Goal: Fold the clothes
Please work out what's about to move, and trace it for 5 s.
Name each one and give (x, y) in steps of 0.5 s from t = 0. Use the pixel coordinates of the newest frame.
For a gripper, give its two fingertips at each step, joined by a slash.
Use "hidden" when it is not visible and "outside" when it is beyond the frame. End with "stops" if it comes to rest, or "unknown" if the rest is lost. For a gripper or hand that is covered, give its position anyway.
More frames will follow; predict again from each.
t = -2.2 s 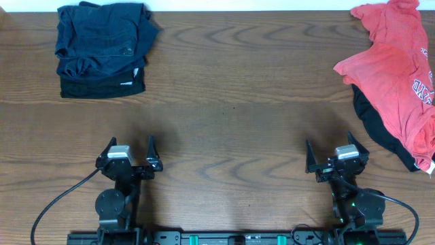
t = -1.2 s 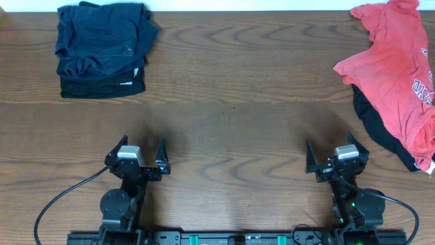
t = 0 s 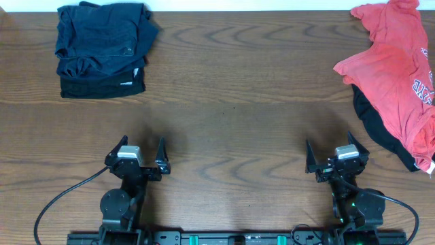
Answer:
robot's left gripper: (127, 137)/(162, 138) (127, 137)/(162, 138) (127, 137)/(162, 138) (127, 137)/(162, 138) (127, 137)/(162, 138) (127, 137)/(162, 138) (127, 137)/(162, 138) (125, 132)/(161, 133) (122, 112)/(160, 112) (134, 110)/(168, 110) (141, 108)/(174, 109)
robot's right gripper: (308, 141)/(346, 133) (308, 141)/(346, 133) (308, 141)/(346, 133) (308, 141)/(346, 133) (308, 141)/(346, 133) (308, 141)/(346, 133) (309, 140)/(347, 131) (315, 126)/(358, 115) (303, 81)/(339, 66) (292, 57)/(324, 46) (324, 46)/(358, 43)

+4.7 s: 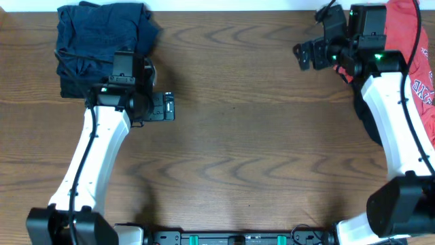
coral red t-shirt: (399, 72) (399, 72) (399, 72) (399, 72) (396, 70) (382, 68) (328, 71) (303, 76) (321, 136) (310, 132) (301, 128)
robot's left gripper: (139, 109)/(172, 109) (144, 106)/(177, 108) (153, 102)/(186, 106) (154, 100)/(186, 103) (154, 94)/(187, 98) (147, 89)/(182, 92) (103, 92)/(143, 90) (98, 95)/(137, 91) (102, 94)/(141, 91) (104, 96)/(143, 94) (107, 97)/(144, 94)
robot's right gripper: (297, 46)/(331, 36) (336, 51)/(367, 51) (331, 66)/(351, 67) (340, 68)/(340, 68) (346, 50)/(346, 50) (310, 20)/(310, 20) (220, 52)/(220, 52) (271, 42)/(271, 42) (434, 76)/(434, 76) (345, 10)/(345, 10) outside

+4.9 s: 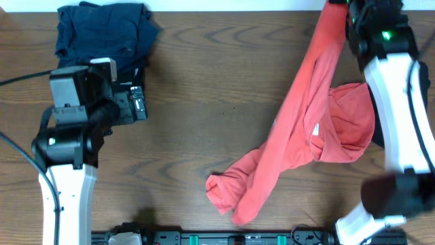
coral red t-shirt: (302, 128) (300, 129) (299, 129) (299, 129) (299, 129) (295, 126) (290, 123) stops
robot's left gripper: (104, 97)/(143, 94) (137, 96)/(172, 103) (208, 127)/(232, 151) (230, 150)/(249, 175) (237, 167)/(243, 174) (225, 147)/(226, 147) (194, 97)/(217, 113) (190, 126)/(213, 142) (205, 137)/(221, 157) (209, 147)/(219, 158) (209, 151)/(216, 159)
robot's right gripper: outside (347, 14)/(347, 14) (343, 23)/(343, 23) (342, 24)/(342, 24) (342, 26)/(342, 26) (343, 27)/(343, 27) (343, 29)/(343, 29) (343, 30)/(343, 30) stops

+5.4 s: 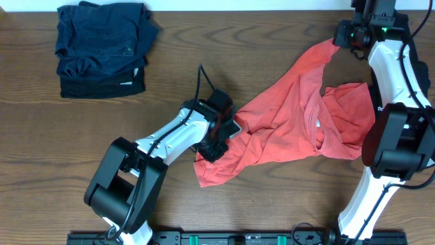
coral red t-shirt: (290, 125) (290, 124) (289, 123) (279, 104) (262, 72) (241, 119) (217, 178) (259, 116) (256, 91) (250, 89) (250, 89)
robot's left gripper: (211, 153)/(214, 156) (209, 135)/(212, 139) (206, 129)/(206, 130) (147, 64)/(148, 64) (81, 39)/(82, 39) (9, 69)/(11, 69) (11, 80)/(12, 80) (95, 23)/(96, 23) (128, 10)/(128, 10) outside outside
robot's right gripper: (342, 33)/(342, 33) (342, 33)/(342, 33) (342, 34)/(342, 34) (386, 1)/(386, 1) outside outside outside outside outside outside outside

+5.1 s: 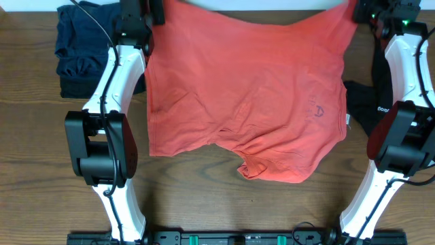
coral red t-shirt: (250, 89) (252, 98) (253, 105) (253, 111) stops
robot's left gripper: (144, 0)/(145, 0) (144, 35)/(145, 35) (122, 51)/(123, 51) (130, 68)/(131, 68) (139, 72)/(143, 72) (137, 83)/(145, 83) (128, 88)/(150, 90) (115, 96)/(144, 95) (142, 141)/(167, 137) (149, 163)/(170, 156) (149, 152)/(166, 147)
robot's right gripper: (360, 2)/(360, 2) (354, 31)/(354, 31) (374, 43)/(374, 43) (362, 61)/(362, 61) (340, 71)/(340, 71) (339, 83)/(339, 83) (328, 90)/(350, 93) (339, 78)/(370, 82) (310, 99)/(343, 100) (277, 121)/(306, 119) (270, 124)/(295, 121)

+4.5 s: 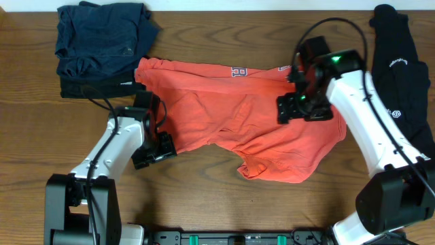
robot's left gripper: (149, 163)/(170, 156) (149, 152)/(166, 147) (155, 146)/(156, 146) (144, 137)/(145, 137) (140, 137)/(141, 137) (140, 138)/(140, 138) (137, 140)/(137, 140) stops
robot's right gripper: (277, 121)/(306, 119) (270, 124)/(295, 121) (271, 135)/(294, 131) (261, 163)/(283, 157) (249, 175)/(268, 168) (273, 170)/(273, 170) (267, 118)/(268, 118) (279, 99)/(285, 98) (267, 140)/(277, 138) (267, 154)/(281, 150) (270, 155)/(282, 152)

